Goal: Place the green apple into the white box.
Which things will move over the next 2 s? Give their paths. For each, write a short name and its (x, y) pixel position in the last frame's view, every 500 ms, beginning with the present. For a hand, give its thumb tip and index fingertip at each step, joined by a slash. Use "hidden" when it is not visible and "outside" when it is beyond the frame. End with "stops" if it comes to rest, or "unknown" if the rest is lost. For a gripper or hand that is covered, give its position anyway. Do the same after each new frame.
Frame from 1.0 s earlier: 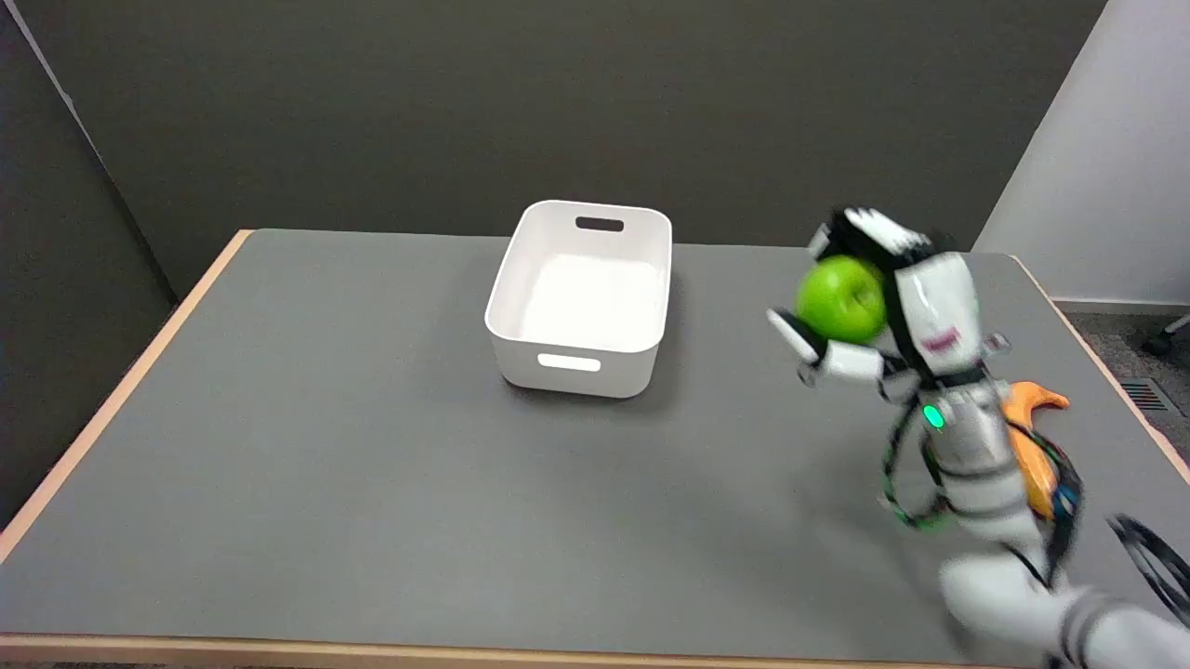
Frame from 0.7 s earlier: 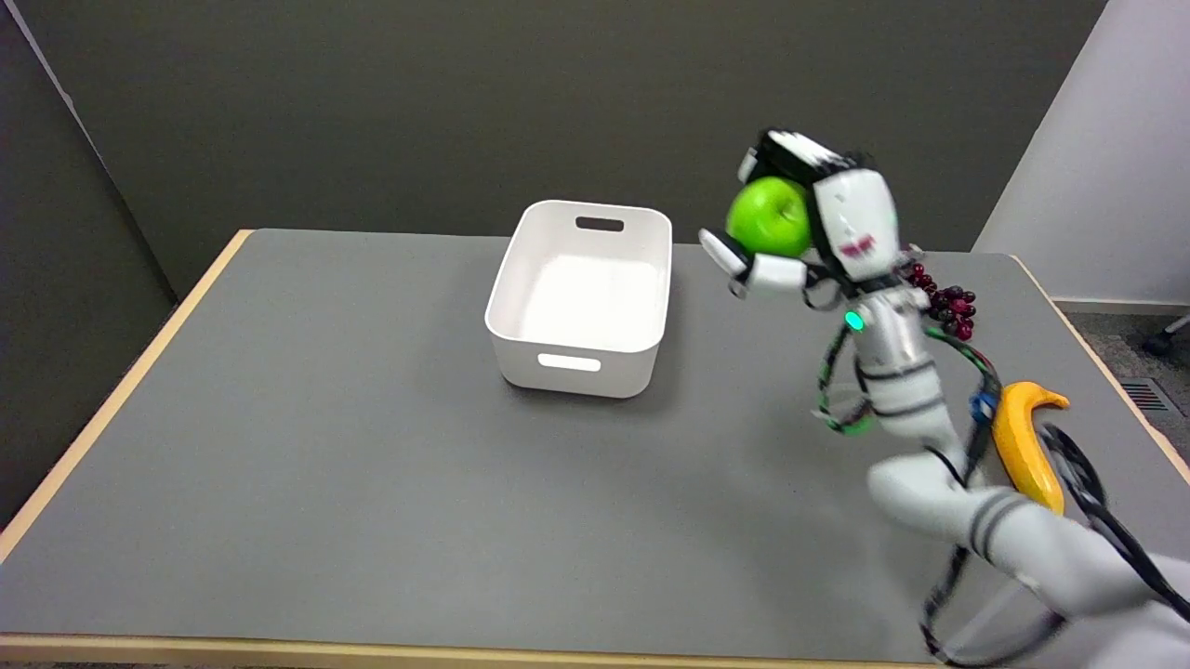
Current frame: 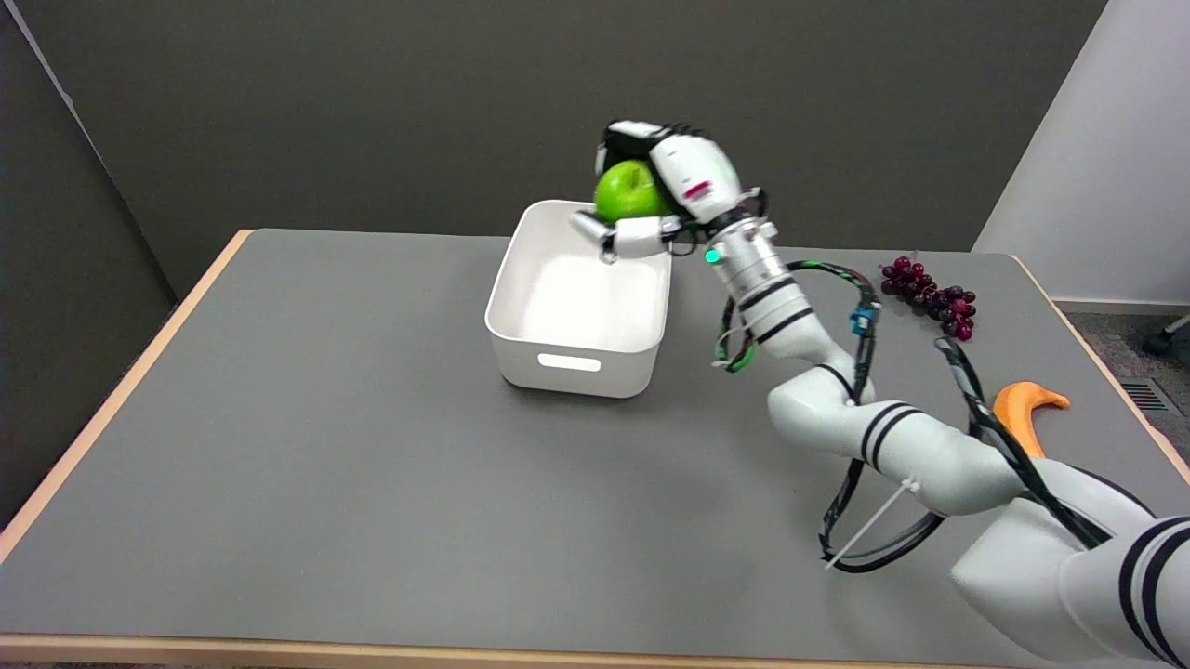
green apple: (630, 195) (547, 255) (537, 269) (562, 266) (580, 331)
five-fingered robot hand: (575, 217)/(601, 169) (493, 284)/(515, 232) (485, 297)/(506, 249) (513, 292)/(535, 243) (524, 251)/(535, 171)

